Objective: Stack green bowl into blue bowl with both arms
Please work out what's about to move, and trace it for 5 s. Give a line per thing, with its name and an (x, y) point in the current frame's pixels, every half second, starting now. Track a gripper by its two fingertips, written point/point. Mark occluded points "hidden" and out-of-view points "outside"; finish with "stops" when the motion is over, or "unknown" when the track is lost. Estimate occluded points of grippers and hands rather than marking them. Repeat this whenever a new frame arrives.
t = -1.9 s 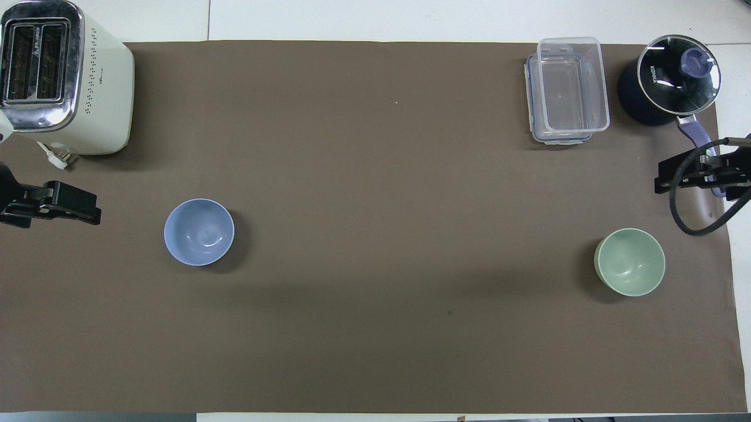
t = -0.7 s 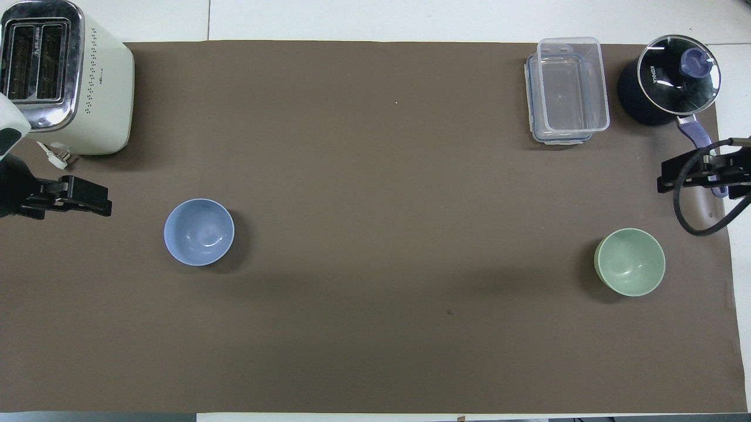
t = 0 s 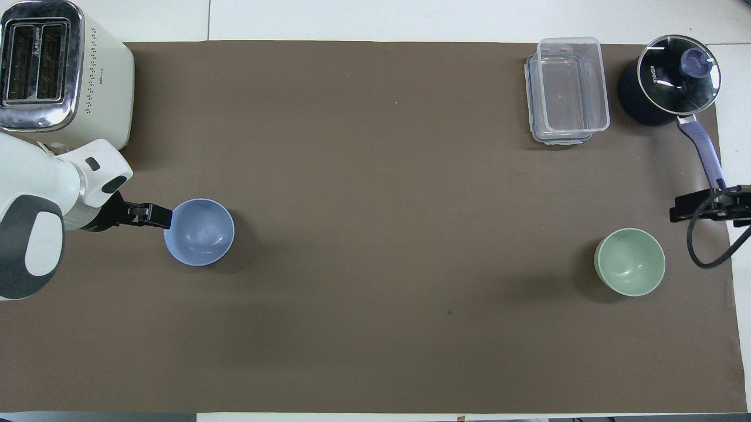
blue bowl: (199, 232) (199, 232) (199, 232) (202, 235) (234, 211) (331, 226) (391, 243) (397, 248) stops
green bowl: (630, 261) (630, 261) (630, 261) (630, 261) (630, 261) (646, 254) (640, 241) (581, 231) (480, 232) (417, 237) (402, 245)
robot's left gripper: (164, 220)/(116, 219) (184, 229)/(146, 226) (187, 235)/(155, 232) (173, 233)/(171, 233) (181, 212)/(179, 212) (315, 230)/(313, 231) (369, 255)/(367, 256) (370, 252)/(365, 253) (318, 212)/(275, 225) (181, 200)/(132, 204) (123, 213)/(63, 214)
robot's right gripper: (734, 219)/(674, 214) (718, 258)/(668, 256) (703, 250)/(657, 250) (685, 255)/(642, 256) (667, 265)/(644, 265) (670, 262)/(668, 262) (688, 235)/(685, 235) (624, 225)/(621, 225) (507, 236)/(504, 236) (446, 241)/(444, 240) (432, 249)/(430, 249)

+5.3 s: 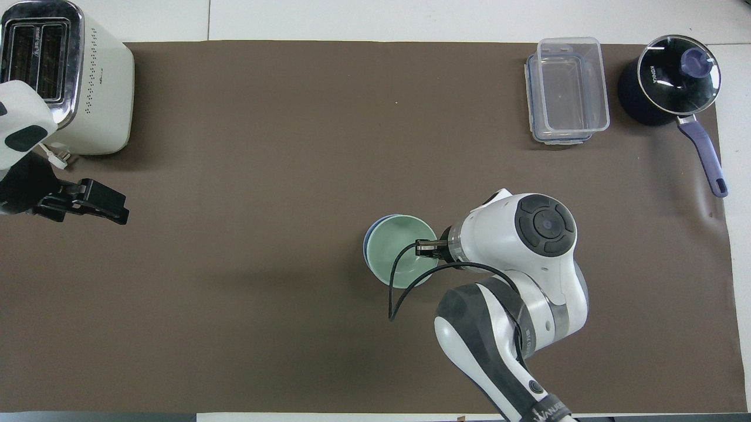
robot's left gripper: (121, 215)/(61, 214) (118, 215)/(59, 212) (106, 213)/(43, 209) (101, 207)/(38, 203) (94, 195)/(29, 192) (94, 190)/(30, 186) stops
robot's right gripper: (435, 253)/(433, 253) (433, 253)/(431, 253) (428, 252)/(426, 252) (426, 248)/(424, 248) (430, 247)/(420, 248) (466, 230)/(424, 231) (573, 205)/(528, 201) (659, 192)/(605, 188) (691, 168)/(631, 164) (706, 180)/(642, 176) (719, 188)/(655, 183)

